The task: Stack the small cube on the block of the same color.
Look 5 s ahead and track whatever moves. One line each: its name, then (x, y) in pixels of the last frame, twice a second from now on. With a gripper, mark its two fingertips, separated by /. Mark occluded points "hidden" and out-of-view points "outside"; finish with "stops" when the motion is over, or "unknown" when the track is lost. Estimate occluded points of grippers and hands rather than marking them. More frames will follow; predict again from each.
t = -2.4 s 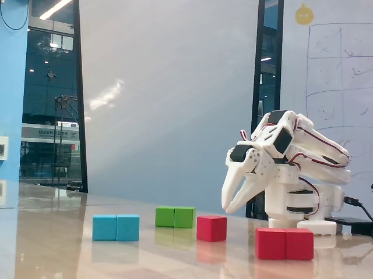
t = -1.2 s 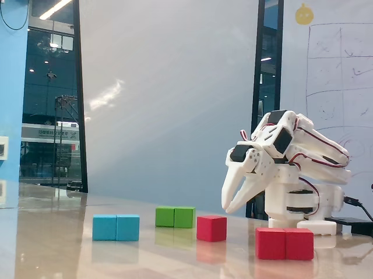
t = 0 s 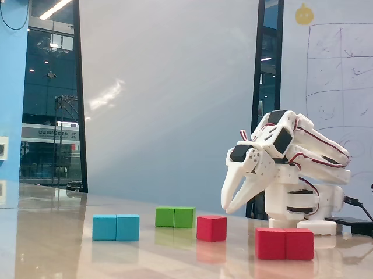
gripper: (227, 211)/(227, 211) (228, 200)/(228, 200) (207, 154)/(207, 154) (201, 178)/(201, 178) (206, 197)/(206, 197) (211, 196)/(211, 196) (214, 197)/(202, 198) (218, 196)/(197, 199) (223, 201)/(203, 205) (223, 220)/(203, 226) (218, 228)/(197, 232)

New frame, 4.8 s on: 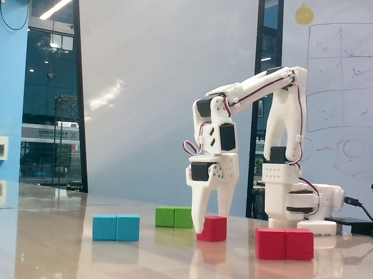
small red cube: (212, 228) (210, 228) (207, 220) (205, 211) (201, 184) (226, 147) (277, 155) (290, 186) (288, 204) (279, 207) (275, 209)
gripper: (222, 227)/(201, 232) (218, 228)/(197, 232) (222, 230)/(208, 234) (221, 230)/(208, 233) (204, 193)/(190, 191) (223, 147)/(214, 139) (287, 165)/(290, 160) (290, 193)/(293, 194) (290, 211)/(293, 216) (277, 213)/(277, 217) (277, 213)/(277, 217)

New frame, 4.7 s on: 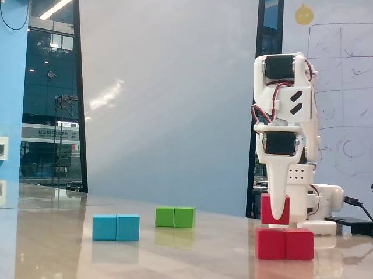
small red cube: (275, 209) (275, 209) (275, 217) stops
gripper: (277, 213)/(277, 217) (277, 213)/(277, 217) (276, 213)/(277, 217) (269, 213)/(268, 217) (269, 213)/(267, 217) (238, 210)/(232, 214) (187, 202)/(170, 204) (207, 192)/(198, 191) (220, 209)/(220, 209) (228, 220)/(228, 220) (228, 211)/(228, 211)

